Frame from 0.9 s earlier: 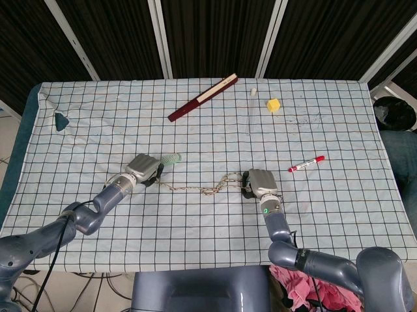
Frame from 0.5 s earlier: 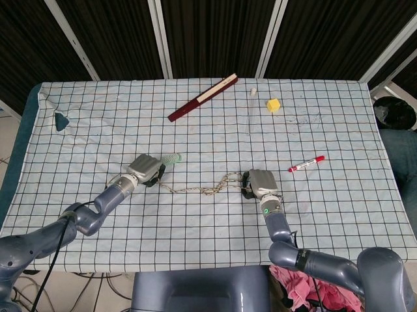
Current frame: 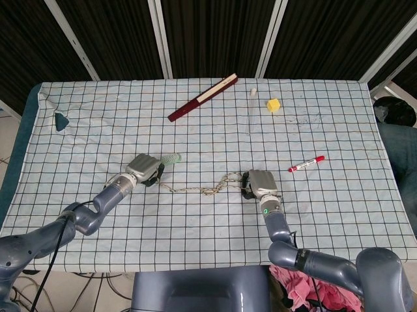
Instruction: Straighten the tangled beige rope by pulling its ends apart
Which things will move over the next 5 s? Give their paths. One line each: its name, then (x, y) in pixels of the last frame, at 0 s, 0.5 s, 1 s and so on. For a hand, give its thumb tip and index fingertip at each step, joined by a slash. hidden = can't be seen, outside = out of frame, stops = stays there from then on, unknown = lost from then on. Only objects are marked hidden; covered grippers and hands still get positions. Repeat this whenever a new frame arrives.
beige rope: (210, 188) (210, 188) (211, 184) (213, 173) (217, 168) (219, 165) (221, 167) (221, 168) (221, 170) (221, 174) (221, 175)
left robot hand: (157, 180)/(159, 178) (156, 179)/(158, 177) (156, 176)/(158, 174) (149, 169)/(152, 167) (135, 161)/(137, 159) (123, 158)/(126, 156) (117, 156)/(119, 154) (110, 155)/(113, 153) (108, 159)/(110, 157) (110, 167)/(112, 164) (110, 178)/(119, 153)
right robot hand: (243, 189)/(244, 186) (242, 189)/(244, 186) (245, 185)/(246, 181) (256, 177)/(257, 174) (273, 174)/(274, 170) (297, 172)/(298, 168) (315, 171)/(315, 168) (326, 170)/(327, 167) (329, 174)/(330, 171) (326, 181)/(327, 177) (323, 190)/(326, 170)

